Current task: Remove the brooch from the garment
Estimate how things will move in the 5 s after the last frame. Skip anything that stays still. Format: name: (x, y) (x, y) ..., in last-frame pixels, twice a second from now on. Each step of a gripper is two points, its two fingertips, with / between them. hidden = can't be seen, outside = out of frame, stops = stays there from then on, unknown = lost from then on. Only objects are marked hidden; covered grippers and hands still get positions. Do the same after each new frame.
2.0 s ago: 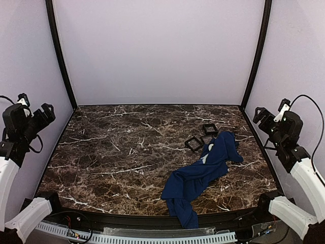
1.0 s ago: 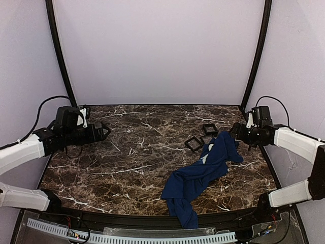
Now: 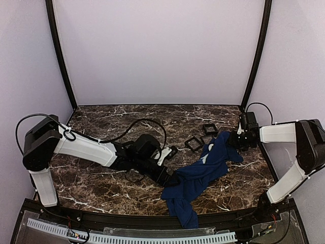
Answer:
navy blue printed T-shirt: (199, 175) (200, 175) (191, 157) (143, 120) (107, 110) (127, 162) (129, 165) stops
left gripper: (175, 185)/(178, 179) (176, 182)/(177, 179) (159, 152)/(159, 150) (95, 104)/(95, 102) (69, 91)/(69, 88) (73, 135)/(71, 130) (89, 131)/(87, 127) (134, 146)/(136, 137) (143, 157)/(147, 150) (143, 164)/(146, 157) (145, 167)/(148, 160)
right gripper: (228, 143)/(230, 135) (229, 141)/(231, 138) (237, 116)/(237, 113) (193, 85)/(193, 83) (165, 94)/(164, 92) (165, 175)/(164, 172) (176, 175)/(173, 169) (164, 168)/(162, 160) (167, 159)/(165, 153) (167, 160)/(165, 155) (168, 161)/(167, 158)

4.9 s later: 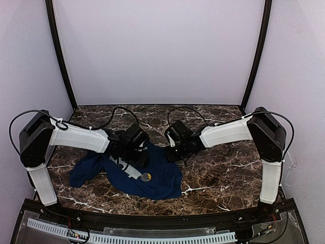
navy blue printed T-shirt: (129, 165) (129, 166) (129, 166) (129, 166) (129, 166) (133, 170) (138, 178) (139, 180) stops
round blue brooch: hidden hidden hidden hidden hidden (145, 153) (150, 163) (150, 169) stops
round yellow and grey brooch: (146, 177) (146, 178) (146, 178) (145, 176) (145, 176) (152, 173) (156, 184) (156, 189) stops
left gripper: (145, 167)/(148, 160) (144, 169)/(148, 164) (142, 171)/(146, 169) (141, 171)/(144, 170) (142, 167)/(145, 166) (144, 155)/(146, 153) (148, 160)/(150, 159) (148, 166)/(150, 165) stops
right gripper: (168, 161)/(167, 158) (170, 163)/(169, 160) (170, 163)/(169, 160) (171, 163)/(170, 160) (173, 160)/(170, 154) (172, 156)/(171, 152) (165, 161)/(164, 158) (156, 167)/(156, 164) (153, 171)/(153, 167) (152, 170)/(152, 167) (151, 170)/(150, 168)

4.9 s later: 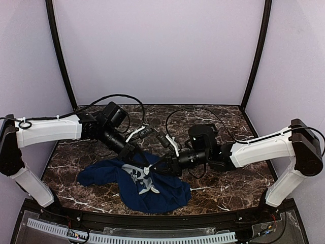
round blue brooch: (147, 170) (147, 169) (148, 165) (149, 160) (150, 158) (149, 163) (149, 164) (149, 165) (149, 165) stops
round yellow and grey brooch: (154, 190) (153, 190) (154, 187) (153, 187) (150, 193) (149, 198) stops
left gripper: (147, 167)/(149, 166) (147, 166)/(149, 165) (146, 162)/(148, 161) (146, 158)/(148, 156) (147, 156)/(149, 154) (146, 159)/(148, 158) stops

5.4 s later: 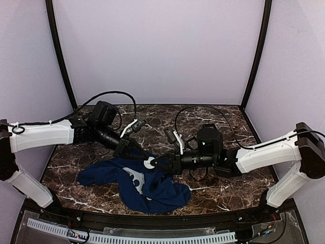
left gripper: (146, 159)/(148, 158) (146, 159)/(148, 158) (147, 160)/(149, 159) (147, 162)/(149, 160) (147, 162)/(149, 161) (147, 162)/(149, 161) (146, 163)/(149, 160) (136, 151)/(137, 148) (118, 132)/(118, 130) stops
right gripper: (151, 164)/(151, 162) (150, 164)/(150, 161) (150, 160)/(150, 158) (152, 156)/(152, 154) (152, 158)/(152, 155) (152, 163)/(152, 160) (153, 162)/(153, 160) (169, 155)/(169, 153) (193, 146)/(191, 144) stops

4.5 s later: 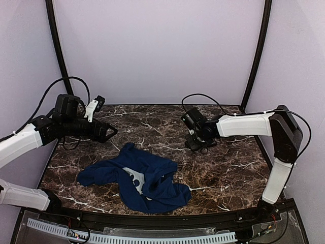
navy blue printed T-shirt: (139, 179) (139, 179) (139, 179) (139, 179) (139, 179) (139, 179) (139, 179) (138, 178) (138, 173) (139, 167) (139, 167)
round yellow and grey brooch: (149, 198) (149, 198) (149, 198) (149, 198) (149, 198) (149, 198) (149, 198) (151, 193) (159, 174) (167, 165) (167, 165)
left gripper: (117, 132)/(117, 130) (117, 133)/(117, 131) (118, 133)/(118, 131) (119, 134)/(119, 132) (120, 141)/(121, 138) (121, 167)/(123, 159) (121, 174)/(122, 168) (115, 172)/(115, 169) (109, 162)/(109, 158) (108, 154)/(107, 147) (127, 155)/(127, 146)
right gripper: (192, 146)/(190, 144) (193, 146)/(191, 145) (194, 146)/(191, 145) (192, 144)/(189, 141) (179, 143)/(177, 137) (163, 169)/(163, 166) (149, 196)/(147, 193) (153, 186)/(152, 184) (169, 164)/(167, 161) (177, 161)/(175, 152) (179, 169)/(179, 158)

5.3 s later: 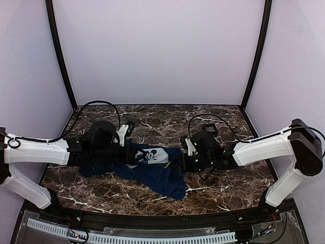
round yellow and grey brooch: (167, 165) (165, 164) hidden hidden hidden hidden (160, 162) (158, 164) (152, 169) (147, 172) (146, 173)
left gripper: (143, 158)/(144, 152) (162, 165)/(162, 161) (166, 165)/(165, 162) (165, 165)/(165, 162) (164, 164)/(164, 161) (161, 161)/(162, 159) (159, 162)/(160, 160) (156, 163)/(157, 162) (150, 167)/(152, 166) (146, 170)/(148, 169) (145, 171)/(147, 170)
right gripper: (173, 168)/(172, 161) (171, 164)/(171, 161) (170, 163)/(170, 161) (170, 163)/(170, 161) (170, 163)/(170, 161) (171, 164)/(171, 161) (173, 164)/(173, 161) (174, 161)/(173, 158) (163, 175)/(163, 171) (151, 176)/(151, 173) (149, 175)/(149, 172)

